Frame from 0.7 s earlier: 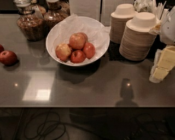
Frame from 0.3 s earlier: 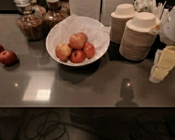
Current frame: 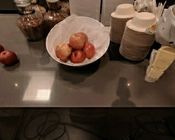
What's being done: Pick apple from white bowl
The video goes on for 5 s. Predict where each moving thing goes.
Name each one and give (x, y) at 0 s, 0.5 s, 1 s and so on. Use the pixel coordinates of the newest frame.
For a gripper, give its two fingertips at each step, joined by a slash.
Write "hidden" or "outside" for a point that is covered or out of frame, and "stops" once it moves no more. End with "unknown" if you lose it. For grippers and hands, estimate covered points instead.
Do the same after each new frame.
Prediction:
robot gripper with yellow fingers: (150, 80)/(146, 32) (132, 75)/(127, 29) (125, 72)/(121, 28) (118, 69)/(117, 24) (103, 57)/(109, 16) (95, 54)/(102, 19) (86, 52)/(93, 22) (79, 53)/(84, 24) (77, 55)/(83, 26) (77, 56)/(82, 29) (75, 53)/(80, 33)

